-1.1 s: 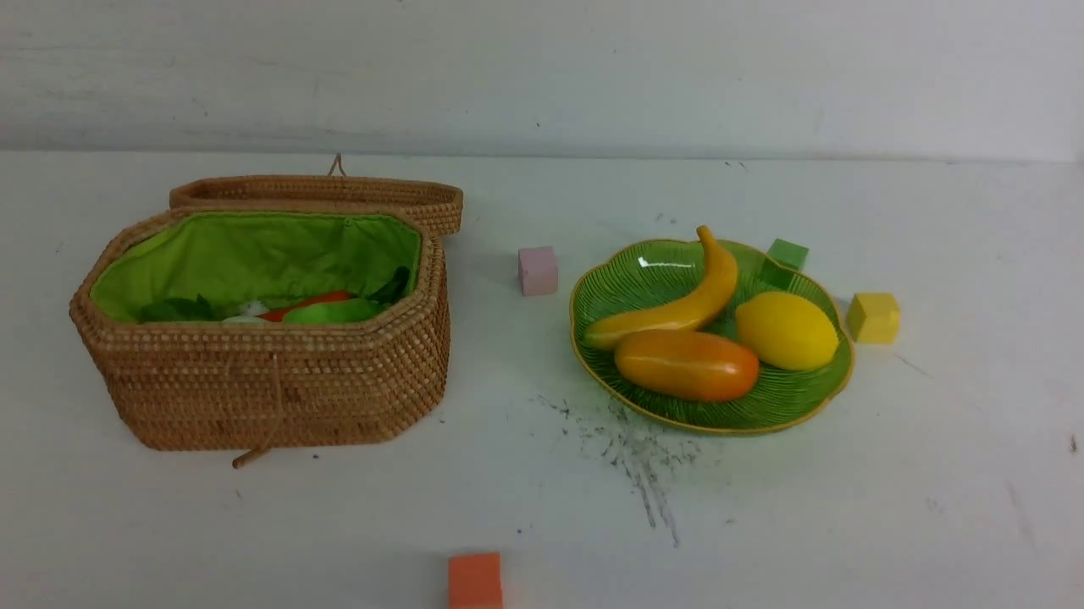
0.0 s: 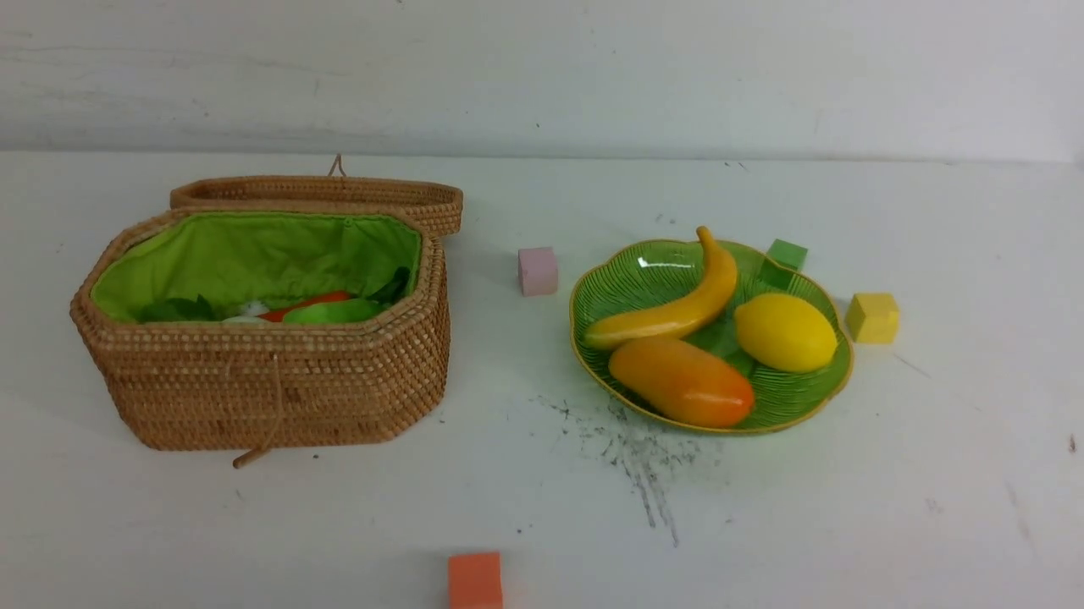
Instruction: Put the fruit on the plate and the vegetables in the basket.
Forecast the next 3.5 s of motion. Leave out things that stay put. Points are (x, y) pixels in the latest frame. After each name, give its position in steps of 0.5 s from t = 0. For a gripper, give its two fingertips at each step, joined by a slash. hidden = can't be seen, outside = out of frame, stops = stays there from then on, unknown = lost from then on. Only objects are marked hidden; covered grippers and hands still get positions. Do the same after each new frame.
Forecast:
robot's left gripper: outside outside outside (111, 596)/(111, 596) outside stops

